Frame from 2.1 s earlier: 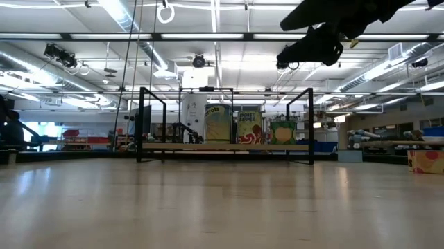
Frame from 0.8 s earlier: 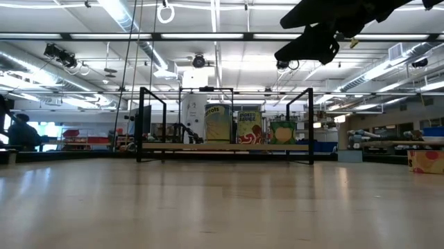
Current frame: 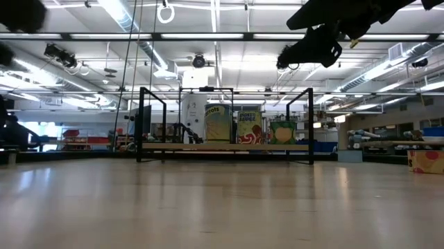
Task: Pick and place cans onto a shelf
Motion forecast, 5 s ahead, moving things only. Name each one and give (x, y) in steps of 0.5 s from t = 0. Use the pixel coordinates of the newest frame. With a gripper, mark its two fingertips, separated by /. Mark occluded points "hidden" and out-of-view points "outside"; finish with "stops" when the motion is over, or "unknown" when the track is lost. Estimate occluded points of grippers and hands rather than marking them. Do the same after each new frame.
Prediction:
red tomato can: hidden hidden hidden (58, 151) (199, 152) (230, 153) (229, 152) (246, 107) (268, 69) (271, 83) (271, 107)
robot's left gripper: outside outside outside (22, 169)/(11, 173) (185, 146)/(185, 147) (173, 112)/(175, 113) (165, 119)/(171, 122) (160, 123)/(166, 126) (164, 110)/(173, 113) (170, 114)/(180, 117) (168, 115)/(178, 119)
robot's right gripper: (289, 30)/(281, 62) (286, 30)/(279, 62) (286, 28)/(280, 62) (288, 28)/(280, 61) (278, 69)/(264, 84) (242, 110)/(224, 117) (228, 148)/(217, 148) (240, 127)/(230, 133) (271, 47)/(270, 51) (266, 74)/(264, 77) (269, 109)/(267, 110)

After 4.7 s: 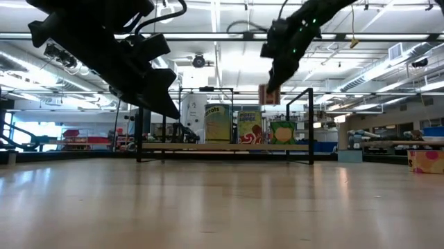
red tomato can: (269, 95) (272, 116) (274, 132) stops
yellow can with pink dots: (430, 161) (430, 161) (430, 161) (430, 161) (430, 161) (430, 161) (430, 161) (415, 161) (391, 162) (384, 162) (311, 162)
robot's left gripper: (169, 115)/(179, 118) (168, 115)/(178, 119) (168, 116)/(178, 119) (168, 116)/(178, 119) (168, 116)/(178, 119) (181, 103)/(191, 104) (188, 94)/(198, 94) (190, 94)/(198, 92) (191, 91)/(199, 89) (194, 89)/(201, 86) (201, 83)/(210, 73)
robot's right gripper: (267, 91)/(265, 93) (272, 119)/(271, 119) (273, 128)/(271, 128) (274, 129)/(272, 128) (274, 103)/(271, 102) (296, 38)/(291, 48) (397, 76)/(389, 91) (436, 142)/(437, 141) (385, 152)/(386, 152) (412, 142)/(412, 142) (343, 133)/(343, 133)

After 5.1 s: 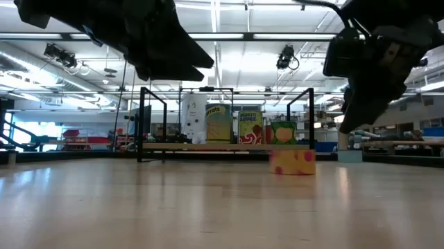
yellow can with pink dots: (293, 162) (279, 162) (266, 163) (257, 160) (255, 157) (254, 161) (249, 163) (244, 164) (243, 165) (243, 165) (231, 137)
robot's left gripper: (204, 80)/(213, 66) (210, 87)/(217, 71) (225, 93)/(234, 75) (268, 141)/(287, 138) (267, 157)/(288, 159) (264, 140)/(286, 139) (248, 136)/(264, 131) (248, 133)/(262, 124) (257, 138)/(272, 130) (251, 142)/(269, 134) (244, 157)/(260, 157)
robot's right gripper: (342, 132)/(342, 132) (303, 156)/(303, 156) (275, 151)/(275, 151) (304, 119)/(304, 119) (308, 125)/(308, 125) (311, 132)/(311, 132) (313, 133)/(313, 133) (314, 133)/(314, 133) (316, 134)/(316, 134) stops

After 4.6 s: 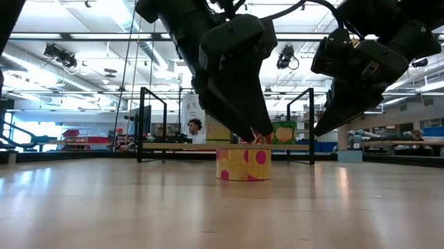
yellow can with pink dots: (243, 165) (228, 130) (212, 95) (186, 70) (182, 102) (183, 128) (181, 136) stops
robot's left gripper: (250, 143)/(268, 136) (243, 161)/(258, 162) (237, 162)/(245, 167) (176, 70)/(177, 71) (180, 108)/(178, 109) (183, 132)/(181, 134) (182, 134)/(180, 138) (183, 134)/(180, 138) (181, 134)/(178, 139) (180, 129)/(177, 135) (177, 82)/(184, 82)
robot's right gripper: (316, 134)/(316, 134) (319, 133)/(319, 133) (320, 133)/(320, 133) (323, 134)/(323, 134) (322, 133)/(322, 133) (317, 99)/(317, 99) (314, 75)/(313, 76) (306, 80)/(304, 83) (306, 80)/(304, 83) (305, 81)/(304, 85) (332, 87)/(334, 87)

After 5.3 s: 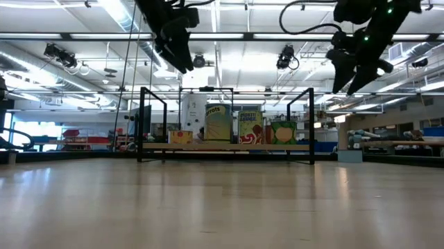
light blue salmon can: (350, 156) (350, 156) (350, 156) (350, 156) (350, 156) (350, 156) (353, 155) (355, 156) (357, 156) stops
robot's left gripper: (185, 74)/(192, 71) (198, 64)/(203, 61) (189, 89)/(192, 88) (192, 91)/(195, 90) (191, 91)/(194, 91) (191, 91)/(194, 91) (191, 91)/(194, 90) (191, 90)/(193, 90) (189, 92)/(191, 91) stops
robot's right gripper: (334, 93)/(348, 94) (327, 114)/(350, 120) (333, 140)/(356, 145) (336, 140)/(360, 143) (337, 144)/(362, 147) (334, 145)/(361, 148) (338, 148)/(365, 150) (341, 148)/(368, 151) (349, 152)/(376, 155) (353, 154)/(382, 157) (362, 156)/(373, 157)

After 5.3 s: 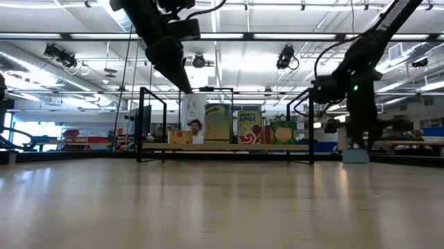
light blue salmon can: (356, 156) (366, 130) (335, 131) (293, 158) (289, 164) (289, 164) (283, 164) (269, 163) (264, 160) (295, 151) (319, 163)
robot's left gripper: (190, 92)/(189, 93) (188, 89)/(191, 89) (217, 58)/(214, 49) (246, 80)/(247, 65) (258, 96)/(257, 87) (280, 122)/(279, 120) (295, 145)/(297, 148) (292, 149)/(292, 153) (268, 146)/(269, 150) (266, 153)/(268, 159) (282, 145)/(290, 149)
robot's right gripper: (365, 153)/(369, 153) (369, 127)/(370, 127) (328, 123)/(328, 123) (285, 145)/(284, 145) (295, 133)/(289, 134) (365, 96)/(356, 98) (381, 115)/(371, 115) (381, 128)/(372, 128) (379, 127)/(371, 128) (381, 124)/(372, 128) (384, 128)/(366, 131)

